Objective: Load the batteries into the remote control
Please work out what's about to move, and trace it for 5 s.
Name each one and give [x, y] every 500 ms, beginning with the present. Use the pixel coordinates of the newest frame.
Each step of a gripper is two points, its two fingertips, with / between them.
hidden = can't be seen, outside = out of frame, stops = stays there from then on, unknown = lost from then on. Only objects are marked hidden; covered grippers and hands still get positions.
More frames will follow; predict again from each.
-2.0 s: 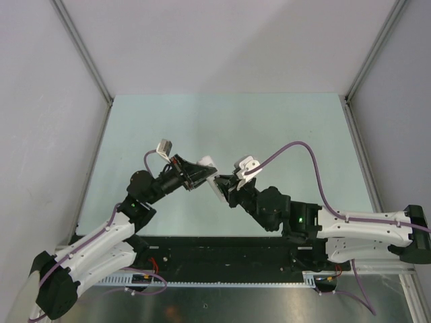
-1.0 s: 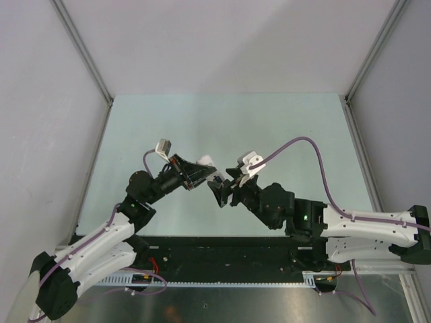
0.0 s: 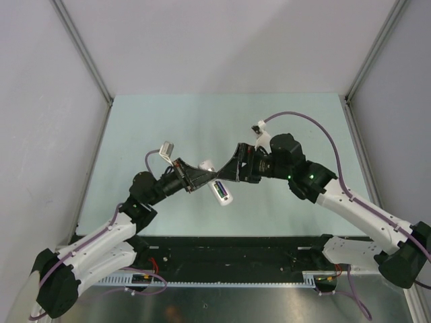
robot's right gripper: [216, 175]/[230, 177] [214, 180]/[227, 183] [212, 179]/[223, 185] [211, 177]/[222, 183] [212, 178]/[222, 184] [213, 181]/[224, 186] [214, 181]/[224, 186] [213, 181]/[223, 186] [212, 181]/[223, 187] [212, 177]/[222, 184] [213, 176]/[222, 183]

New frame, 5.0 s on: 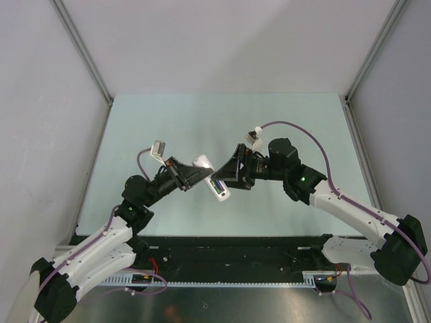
white remote control: [211, 178] [211, 178] [209, 176] [209, 176] [209, 177] [210, 179] [210, 178] [211, 178] [213, 179] [213, 182] [208, 188]
blue-purple battery: [218, 184] [218, 184] [216, 183] [216, 183] [216, 184] [216, 186] [217, 184] [218, 184] [219, 186] [219, 188] [214, 194]
robot's left gripper: [211, 168]/[212, 168] [211, 168]/[211, 168] [209, 167]/[209, 167] [208, 167]/[209, 167] [208, 167]/[208, 167] [208, 168]/[208, 168] [210, 167]/[210, 167] [211, 167]/[211, 167] [213, 169]/[213, 169] [215, 171]/[215, 171] [210, 180]/[210, 180]
robot's right gripper: [213, 176]/[222, 183] [212, 176]/[222, 183] [212, 175]/[220, 182] [210, 178]/[218, 184] [211, 178]/[218, 184] [214, 180]/[215, 181] [213, 181]/[218, 184] [212, 181]/[218, 185] [212, 183]/[219, 186] [227, 162]/[236, 168] [247, 160]/[263, 163]

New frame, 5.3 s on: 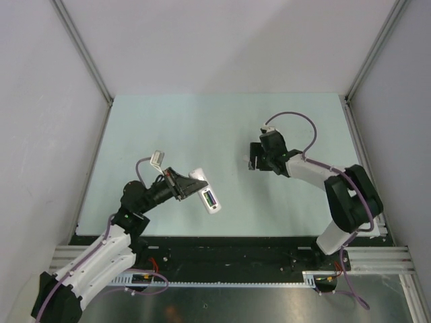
white battery cover: [250, 159] [250, 159] [249, 159] [241, 164] hidden hidden hidden hidden hidden hidden hidden
robot's right gripper: [250, 165]/[265, 165] [249, 153]/[262, 154] [243, 155]/[256, 157] [232, 164]/[246, 165] [231, 167]/[244, 166] [230, 166]/[243, 164] [233, 166]/[242, 164] [236, 164]/[240, 164] [243, 164]/[243, 164] [239, 170]/[239, 170] [239, 178]/[239, 178]

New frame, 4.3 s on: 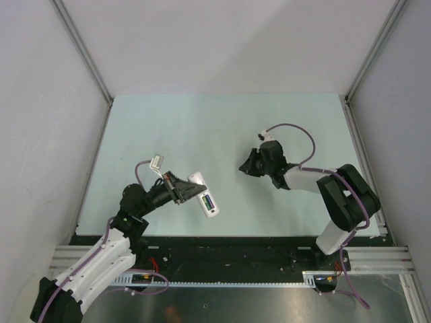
white remote control: [203, 194] [203, 194] [203, 194] [203, 194] [202, 194] [202, 194] [202, 195] [201, 195] [203, 192] [205, 183] [206, 181]
white battery cover: hidden hidden [242, 180] hidden hidden hidden hidden hidden hidden [224, 196] hidden
blue-purple battery: [209, 201] [209, 201] [209, 201] [209, 201] [208, 201] [208, 201] [208, 202] [208, 202] [209, 199] [211, 190] hidden
robot's left gripper: [204, 185]/[205, 185] [203, 185]/[204, 185] [203, 185]/[203, 185] [203, 185]/[203, 185] [203, 185]/[203, 185] [203, 185]/[203, 185] [202, 185]/[203, 185] [202, 186]/[202, 186] [203, 182]/[204, 182] [205, 172]/[206, 172] [209, 173]/[210, 173]
robot's right gripper: [241, 168]/[241, 168] [236, 176]/[236, 176] [243, 180]/[245, 181] [247, 178]/[253, 180] [230, 177]/[244, 175] [238, 184]/[252, 181] [238, 184]/[245, 181] [238, 183]/[244, 181] [235, 175]/[241, 172] [235, 202]/[241, 198] [221, 202]/[227, 197]

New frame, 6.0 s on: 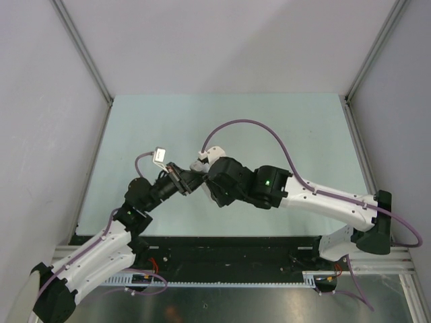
robot's right gripper: [214, 195]/[219, 191] [213, 195]/[218, 191] [213, 195]/[218, 190] [213, 195]/[218, 190] [213, 194]/[218, 190] [213, 194]/[218, 189] [213, 193]/[218, 188] [212, 194]/[220, 186] [211, 194]/[222, 184] [211, 192]/[224, 181] [209, 186]/[224, 176]

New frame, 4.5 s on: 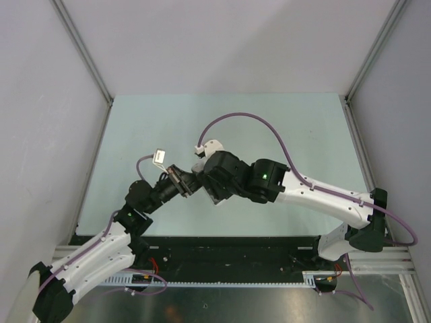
white remote control: [208, 183] [210, 186] [211, 188] [212, 190] stops
robot's right gripper: [210, 191]/[224, 181] [211, 184]/[227, 175] [222, 185]/[236, 179] [214, 195]/[225, 189] [210, 200]/[218, 195] [210, 202]/[213, 199] [209, 202]/[211, 201] [208, 201]/[213, 197] [213, 195]/[219, 190] [207, 207]/[209, 205] [206, 208]/[209, 204]

